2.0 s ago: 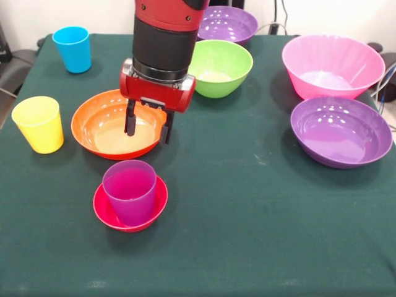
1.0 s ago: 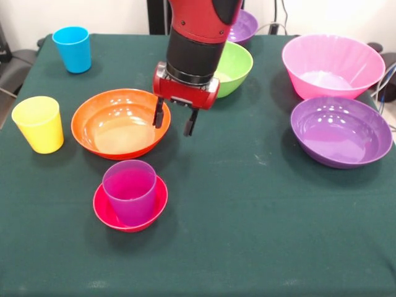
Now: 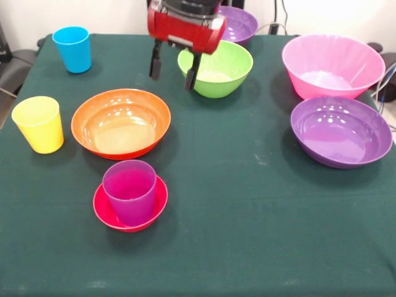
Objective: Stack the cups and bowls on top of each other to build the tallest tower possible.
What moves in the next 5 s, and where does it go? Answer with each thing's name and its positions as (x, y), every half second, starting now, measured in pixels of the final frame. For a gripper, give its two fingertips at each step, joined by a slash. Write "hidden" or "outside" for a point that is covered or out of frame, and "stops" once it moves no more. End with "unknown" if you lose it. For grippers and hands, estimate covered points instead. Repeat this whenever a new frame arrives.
red robot gripper: (155, 79)/(189, 90) (174, 61)/(209, 72) (194, 59)/(226, 70) (206, 64)/(236, 76) (213, 78)/(241, 90) (219, 86)/(246, 98) (217, 88)/(243, 100) (217, 81)/(244, 93) (223, 66)/(251, 78) (236, 63)/(264, 76) (242, 65)/(269, 78)

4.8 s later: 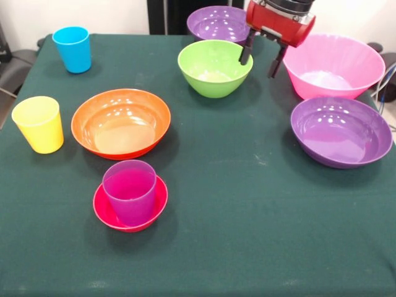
red robot gripper: (243, 64)/(271, 77) (240, 66)/(267, 79) (232, 72)/(258, 84) (224, 80)/(249, 92) (224, 87)/(240, 95) (227, 90)/(235, 93) (228, 90)/(235, 93) (229, 90)/(236, 93) (230, 89)/(238, 92) (233, 87)/(240, 90) (233, 87)/(241, 90)

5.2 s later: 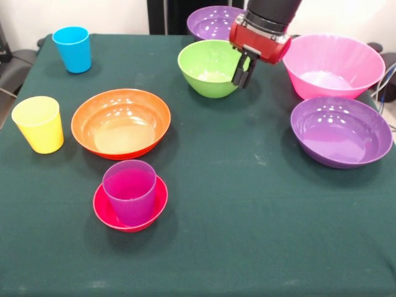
red robot gripper: (235, 85)/(243, 88) (238, 77)/(245, 80) (240, 65)/(247, 68) (240, 54)/(251, 60) (233, 50)/(259, 64) (233, 50)/(259, 64) (232, 51)/(258, 64) (229, 55)/(254, 68) (226, 63)/(250, 76) (226, 76)/(250, 89) (230, 85)/(252, 100)

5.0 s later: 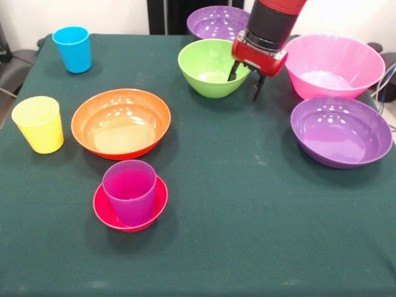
red robot gripper: (230, 85)/(252, 100) (230, 86)/(252, 101) (230, 86)/(252, 101) (230, 87)/(254, 101) (233, 86)/(257, 98) (234, 85)/(259, 97) (234, 85)/(259, 97) (233, 85)/(259, 97) (233, 84)/(258, 96) stops

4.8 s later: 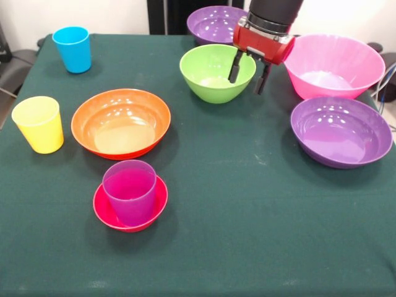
green bowl: (218, 73) (218, 73) (218, 73) (218, 73) (218, 73) (218, 73) (218, 73) (218, 73) (220, 71) (223, 67) (219, 65)
red robot gripper: (231, 82)/(257, 93) (231, 82)/(257, 93) (234, 83)/(255, 92) (241, 85)/(248, 88) (241, 83)/(248, 86) (236, 75)/(260, 86) (236, 72)/(262, 83) (231, 67)/(256, 79) (230, 70)/(253, 82) (231, 76)/(254, 88) (231, 78)/(255, 90)

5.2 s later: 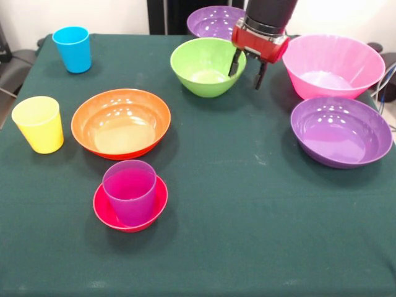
green bowl: (209, 67) (209, 69) (209, 69) (209, 69) (209, 69) (209, 69) (209, 69) (209, 69) (208, 70) (211, 55) (210, 52)
red robot gripper: (231, 77)/(256, 89) (239, 68)/(264, 80) (239, 66)/(264, 77) (230, 67)/(254, 78) (227, 73)/(251, 84) (225, 78)/(249, 90) (228, 80)/(243, 89) (230, 79)/(239, 86) (232, 74)/(241, 82) (237, 58)/(245, 65) (236, 55)/(245, 62)

